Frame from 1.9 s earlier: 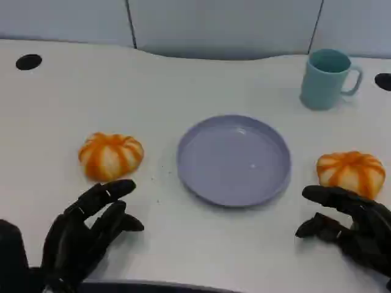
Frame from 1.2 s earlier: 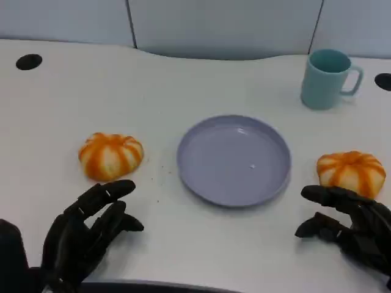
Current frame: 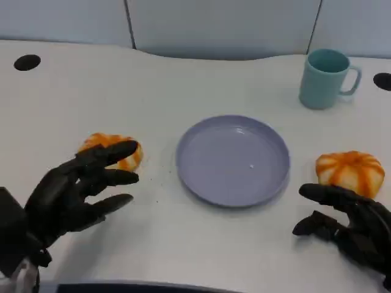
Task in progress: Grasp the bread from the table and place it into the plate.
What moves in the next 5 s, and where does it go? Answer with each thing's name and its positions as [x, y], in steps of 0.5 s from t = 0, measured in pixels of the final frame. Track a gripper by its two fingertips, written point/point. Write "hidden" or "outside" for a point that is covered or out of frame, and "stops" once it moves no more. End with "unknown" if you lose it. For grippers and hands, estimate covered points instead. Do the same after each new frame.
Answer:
left gripper: [132, 197]/[137, 145] [135, 197]/[142, 136] [131, 189]/[142, 126] [126, 181]/[141, 117] [119, 175]/[133, 114] [112, 174]/[124, 125] [109, 177]/[121, 134] [107, 179]/[119, 141] [110, 180]/[123, 145] [112, 181]/[124, 148] [112, 181]/[124, 150]
right gripper: [293, 232]/[300, 190] [293, 231]/[299, 190] [292, 232]/[299, 190] [292, 232]/[298, 190] [292, 233]/[299, 191] [293, 233]/[301, 192] [293, 235]/[301, 192] [294, 236]/[301, 193] [295, 237]/[302, 195] [297, 239]/[304, 197] [297, 242]/[304, 200]

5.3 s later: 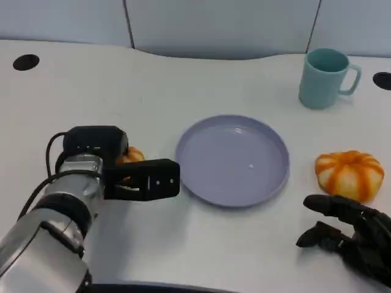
orange-striped bread roll: [115, 164] [121, 154] [130, 140] [153, 113] [193, 105] [228, 116] [234, 127] [240, 138] [238, 149] [232, 159] [228, 162]
left gripper: [112, 181]/[123, 152] [118, 172]/[128, 139] [126, 159]/[136, 123] [147, 135]/[160, 101] [186, 129]/[201, 97] [221, 140]/[237, 108] [226, 150]/[243, 118] [232, 160]/[249, 127] [231, 169]/[249, 139] [224, 178]/[244, 151] [223, 173]/[244, 138]
right gripper: [297, 244]/[304, 201] [296, 245]/[303, 202] [296, 245]/[302, 202] [294, 245]/[301, 202] [291, 244]/[297, 201] [287, 244]/[293, 201] [284, 245]/[290, 202] [282, 246]/[288, 203] stops

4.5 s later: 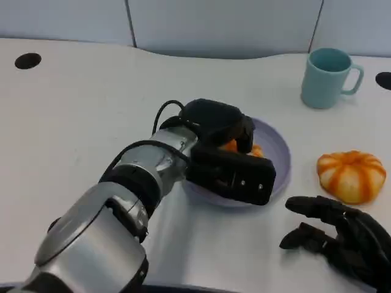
orange-striped bread roll: [232, 159] [228, 162] [224, 164] [221, 166] stops
left gripper: [224, 178]/[244, 151] [223, 173]/[244, 138] [221, 167]/[243, 125] [217, 161]/[239, 112] [204, 154]/[223, 99] [191, 146]/[207, 87] [178, 140]/[187, 81] [163, 137]/[162, 83] [157, 136]/[144, 100] [155, 154]/[134, 119] [156, 186]/[134, 146]
right gripper: [280, 246]/[286, 203] [280, 246]/[286, 203] [280, 246]/[286, 203] [281, 245]/[287, 202] [283, 244]/[289, 201] [285, 242]/[291, 199] [287, 241]/[293, 198] stops

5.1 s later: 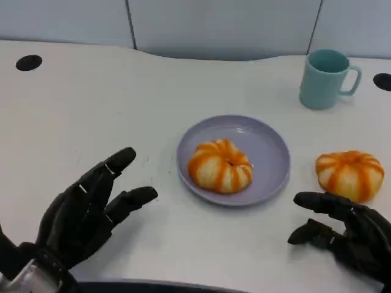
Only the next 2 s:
left gripper: [156, 193]/[134, 151] [154, 210]/[136, 167] [152, 227]/[137, 183] [150, 237]/[137, 193] [149, 237]/[136, 194]

